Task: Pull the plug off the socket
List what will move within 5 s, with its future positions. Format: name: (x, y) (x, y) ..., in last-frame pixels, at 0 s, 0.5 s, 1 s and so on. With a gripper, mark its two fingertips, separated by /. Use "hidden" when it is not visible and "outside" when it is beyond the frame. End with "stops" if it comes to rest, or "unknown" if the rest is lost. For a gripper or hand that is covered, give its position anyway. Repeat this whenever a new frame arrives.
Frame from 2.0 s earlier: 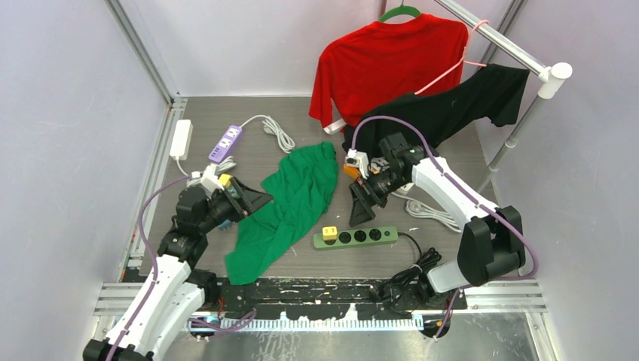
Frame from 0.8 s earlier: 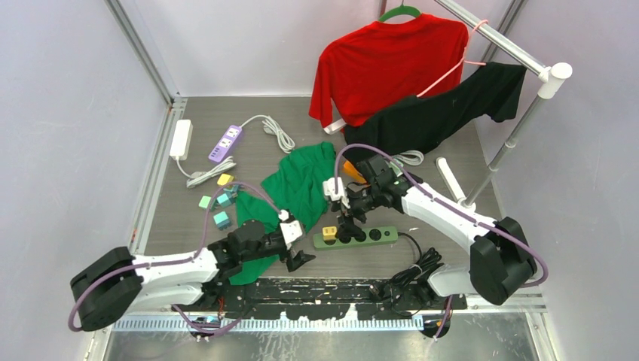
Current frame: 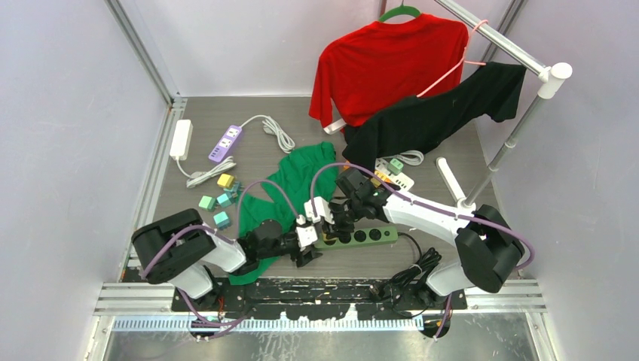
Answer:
robot's left gripper: (317, 231)/(323, 253) (321, 236)/(324, 246) (323, 234)/(326, 246) (325, 232)/(328, 244) stops
robot's right gripper: (327, 238)/(324, 228) (327, 238)/(325, 228) (331, 237)/(328, 228) (336, 235)/(333, 227) (334, 233)/(332, 224) (335, 237)/(331, 229) (341, 234)/(338, 226) (338, 232)/(336, 223) (337, 241)/(333, 232) (344, 234)/(340, 226) (338, 234)/(335, 225)

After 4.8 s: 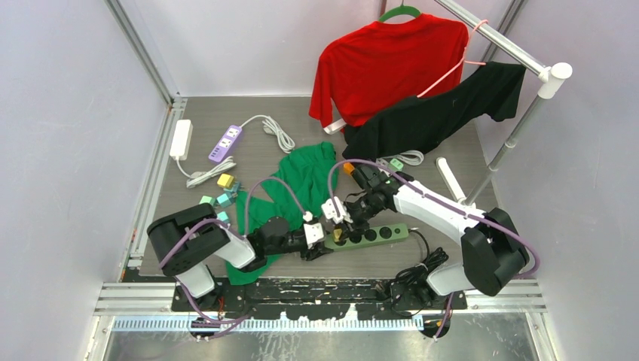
robot's left gripper: (329, 234)/(332, 247) (330, 230)/(334, 243) (329, 233)/(332, 246) (334, 230)/(337, 242) (333, 227)/(337, 239) (332, 231)/(336, 243) (330, 231)/(334, 243) (330, 232)/(334, 244) (330, 232)/(334, 244) (331, 232)/(334, 243) (321, 222)/(330, 239)
robot's right gripper: (339, 239)/(335, 231) (344, 233)/(340, 225) (337, 234)/(335, 226) (345, 235)/(342, 226) (347, 229)/(344, 220) (346, 234)/(342, 226) (344, 232)/(341, 224) (344, 239)/(339, 226) (342, 232)/(340, 224) (347, 236)/(344, 228) (345, 226)/(343, 218)

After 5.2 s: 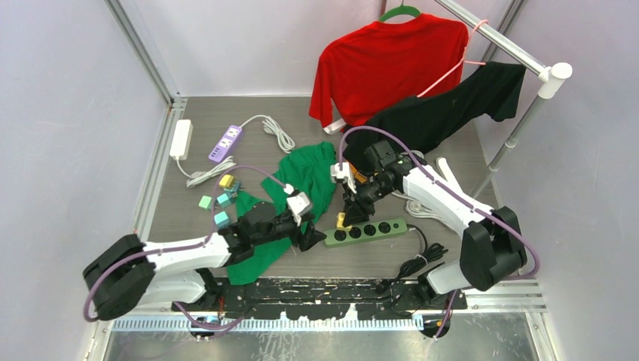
robot's left gripper: (316, 218)/(326, 235) (311, 223)/(324, 233) (312, 219)/(330, 223) (321, 216)/(344, 223) (328, 216)/(340, 220) (318, 218)/(331, 222) (289, 212)/(303, 214) (242, 211)/(255, 207) (216, 218)/(226, 210) (207, 219)/(215, 209) (206, 223)/(224, 202)
robot's right gripper: (343, 224)/(343, 217) (337, 221)/(339, 216) (332, 220)/(334, 216) (332, 219)/(334, 216) (332, 218)/(334, 215) (328, 218)/(333, 210) (330, 222)/(336, 210) stops

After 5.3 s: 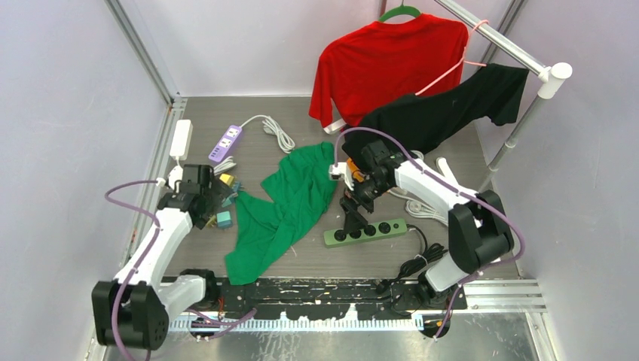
green power strip: (365, 232) (365, 232) (365, 232) (368, 231) (381, 223) (411, 208) (440, 192) stops
robot's left gripper: (208, 217)/(227, 194) (229, 193)/(246, 175) (235, 163)/(258, 157) (229, 171)/(253, 169) (227, 173)/(252, 171) (223, 174)/(249, 173) (223, 174)/(248, 174) (223, 174)/(248, 175) (223, 176)/(248, 176) stops
robot's right gripper: (344, 232)/(346, 212) (364, 246)/(357, 220) (364, 246)/(355, 222) (362, 242)/(356, 227) (374, 229)/(372, 214) (419, 199)/(427, 186) (434, 185)/(447, 178) (427, 185)/(441, 180) (423, 185)/(445, 179) (412, 185)/(433, 172) (377, 201)/(389, 179)

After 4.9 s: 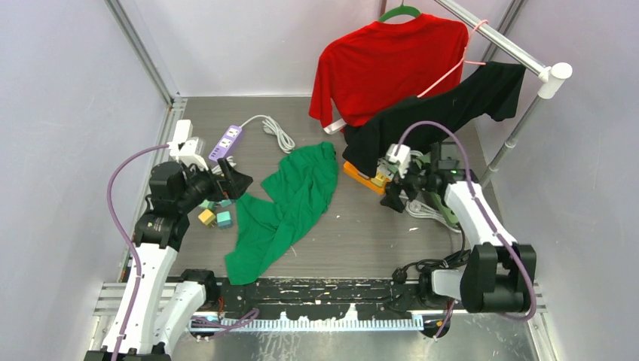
orange power strip: (365, 179) (365, 180) (361, 190) (360, 217) (358, 240) stops
yellow plug: (380, 179) hidden hidden hidden (375, 233) stops
robot's left gripper: (227, 178)/(251, 177) (231, 180)/(254, 179) (238, 178)/(259, 180) (266, 186)/(280, 194) (320, 242)/(330, 269) (322, 236)/(334, 264) (340, 233)/(349, 260) (350, 233)/(356, 254) (352, 236)/(356, 250) stops
robot's right gripper: (381, 201)/(393, 179) (375, 186)/(388, 172) (371, 197)/(374, 190) (376, 236)/(373, 228) (377, 247)/(366, 218) (371, 250)/(360, 222) (376, 243)/(368, 222) (379, 240)/(373, 223) (378, 239)/(373, 227) stops

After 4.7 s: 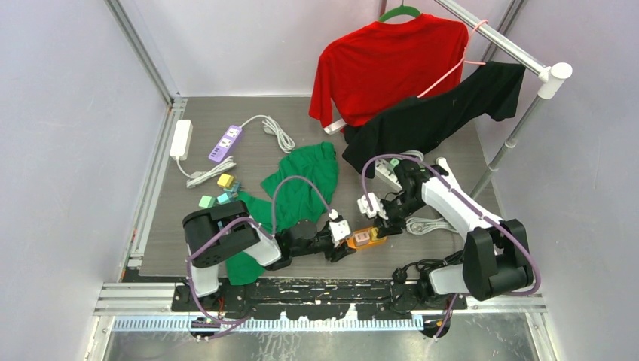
yellow plug: (376, 233) (374, 232) (375, 234) (373, 234) (372, 234) (370, 231) (368, 226) (361, 217) (355, 215) hidden hidden
robot's left gripper: (351, 234)/(356, 248) (350, 233)/(355, 247) (349, 234)/(354, 247) (348, 232)/(353, 246) (347, 232)/(352, 246) (345, 230)/(350, 243) (338, 225)/(347, 244) (332, 224)/(344, 241) (339, 217)/(360, 226) (336, 210)/(360, 221) (342, 210)/(365, 220)
robot's right gripper: (378, 237)/(374, 228) (374, 234)/(372, 226) (377, 238)/(373, 230) (372, 235)/(370, 227) (375, 236)/(371, 228) (373, 233)/(369, 225) (367, 227)/(366, 219) (357, 211)/(359, 207) stops

